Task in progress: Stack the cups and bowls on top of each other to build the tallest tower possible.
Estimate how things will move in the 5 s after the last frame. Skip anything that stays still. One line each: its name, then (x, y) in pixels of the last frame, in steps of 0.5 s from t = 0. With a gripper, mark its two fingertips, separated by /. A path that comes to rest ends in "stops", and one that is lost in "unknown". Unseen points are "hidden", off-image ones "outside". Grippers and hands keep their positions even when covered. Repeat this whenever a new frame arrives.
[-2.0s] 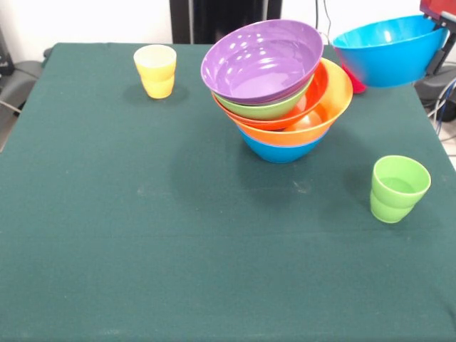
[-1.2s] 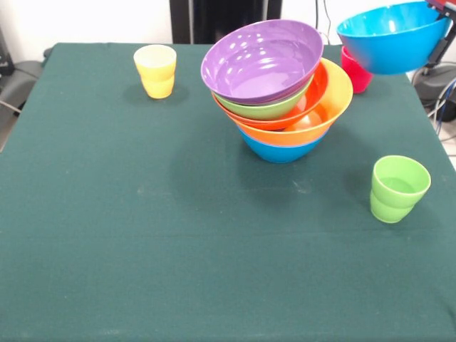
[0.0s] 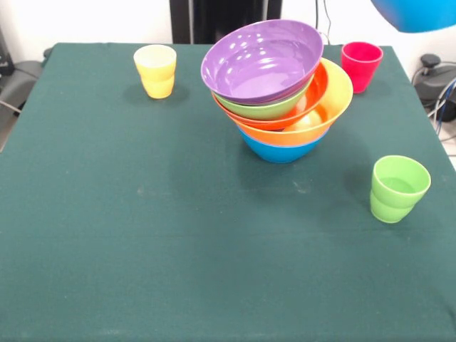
blue bowl: (420, 4) (404, 5) (380, 10) (367, 17) (339, 22) (309, 15) (295, 7) (274, 7) (256, 14) (254, 22) (257, 32)
red and black gripper: outside outside (427, 18)/(441, 24) (410, 29)/(425, 35) (382, 35)/(396, 40) (356, 21)/(370, 26) (342, 6)/(356, 8) (320, 8)/(334, 12) (299, 24)/(314, 29) (294, 34)/(308, 39) (296, 46)/(310, 51)

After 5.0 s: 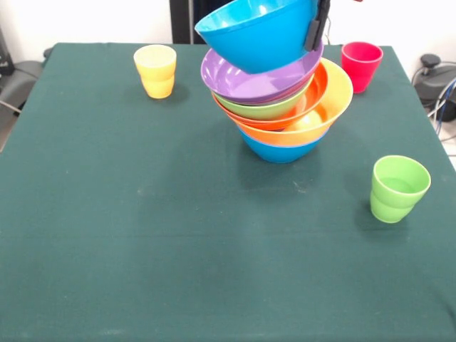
blue bowl: (257, 32) (258, 36) (249, 35) (236, 40) (234, 44) (235, 47) (237, 47) (247, 45) (251, 44) (258, 42) (266, 42)
red and black gripper: (296, 46)/(310, 51) (297, 50)/(310, 55) (286, 49)/(300, 54) (271, 55)/(283, 60) (269, 59)/(282, 64) (270, 61)/(283, 66) (273, 61)/(286, 66) (282, 60)/(295, 65) (285, 58)/(298, 63) (291, 58)/(304, 63) (300, 58)/(313, 63)

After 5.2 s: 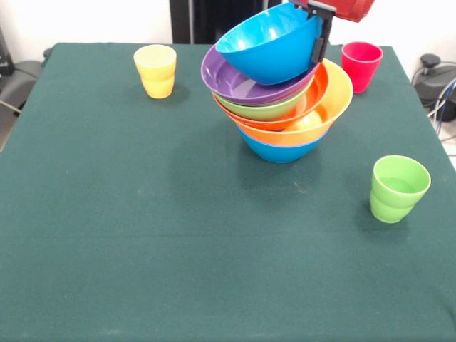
blue bowl: (269, 43) (273, 43) (278, 42) (283, 42) (286, 42) (286, 42) (286, 41) (287, 41) (289, 37) stops
purple bowl: (262, 63) (262, 64) (266, 66) (270, 67) (273, 66) (273, 66) (274, 65) (277, 64) (284, 58) stops
light green bowl: (264, 84) (264, 85) (267, 86) (270, 87) (271, 87) (271, 87) (272, 85) (275, 84) (280, 78) stops
dark orange bowl: (270, 90) (271, 91) (274, 92) (277, 93) (279, 93) (279, 93) (280, 92) (283, 91) (286, 87) stops
red and black gripper: (304, 58)/(316, 63) (309, 57)/(321, 62) (316, 57)/(329, 62) (322, 56)/(334, 61) (324, 56)/(337, 61) (324, 56)/(337, 61) (324, 54)/(337, 59) (326, 53)/(339, 58) (328, 49)/(341, 54) stops

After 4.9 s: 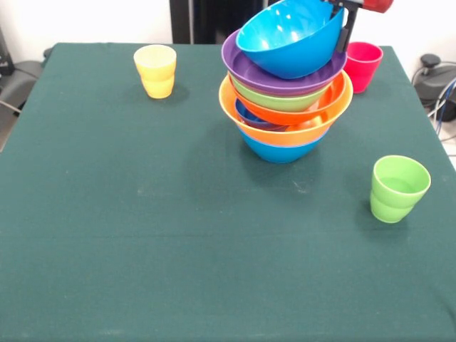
blue bowl: (290, 36) (290, 36) (290, 36) (290, 37) (283, 38) (274, 38) (271, 38) (269, 38) (276, 43) (278, 44) (270, 45)
purple bowl: (284, 57) (284, 57) (284, 57) (284, 57) (279, 57) (273, 57) (271, 56) (271, 56) (279, 59) (281, 59) (270, 59)
red and black gripper: (328, 48)/(341, 53) (328, 48)/(341, 53) (328, 48)/(341, 53) (327, 48)/(340, 53) (321, 49)/(334, 54) (312, 51)/(324, 56) (308, 51)/(321, 56) (307, 51)/(320, 56) (299, 49)/(330, 59) (298, 47)/(334, 57) (304, 38)/(341, 48)

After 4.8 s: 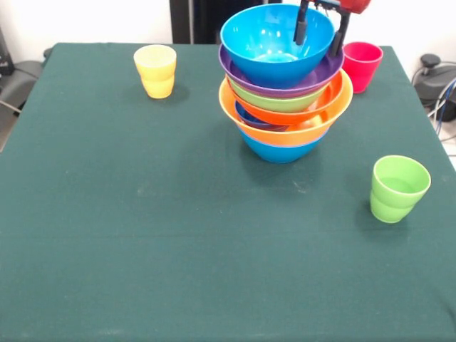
blue bowl: (277, 45) (264, 44) (274, 46) (241, 47) stops
purple bowl: (281, 59) (260, 58) (267, 59) (254, 56) stops
light green bowl: (279, 78) (266, 75) (270, 76) (261, 76) stops
dark orange bowl: (285, 86) (275, 83) (278, 85) (273, 83) stops
red and black gripper: (299, 45)/(335, 56) (309, 31)/(348, 40) (326, 24)/(366, 34) (343, 15)/(384, 24) (377, 4)/(421, 13) (392, 0)/(435, 4) (431, 5)/(450, 11) (444, 23)/(455, 31) (420, 48)/(455, 60) (410, 52)/(454, 65) (404, 57)/(451, 69)

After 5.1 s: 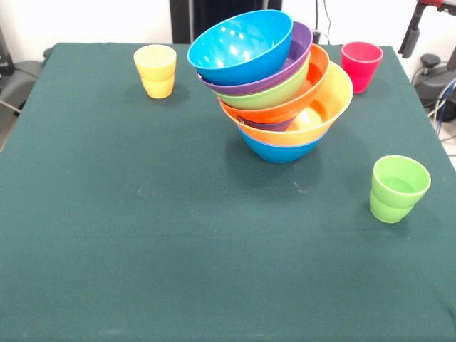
red and black gripper: (404, 57)/(450, 70) (406, 62)/(452, 75) (410, 81)/(455, 95) (424, 112)/(455, 127) (434, 135)/(455, 150) (420, 144)/(454, 160) (390, 136)/(439, 152) (373, 126)/(432, 143) (370, 125)/(430, 143) (362, 142)/(417, 160) (356, 152)/(409, 171)

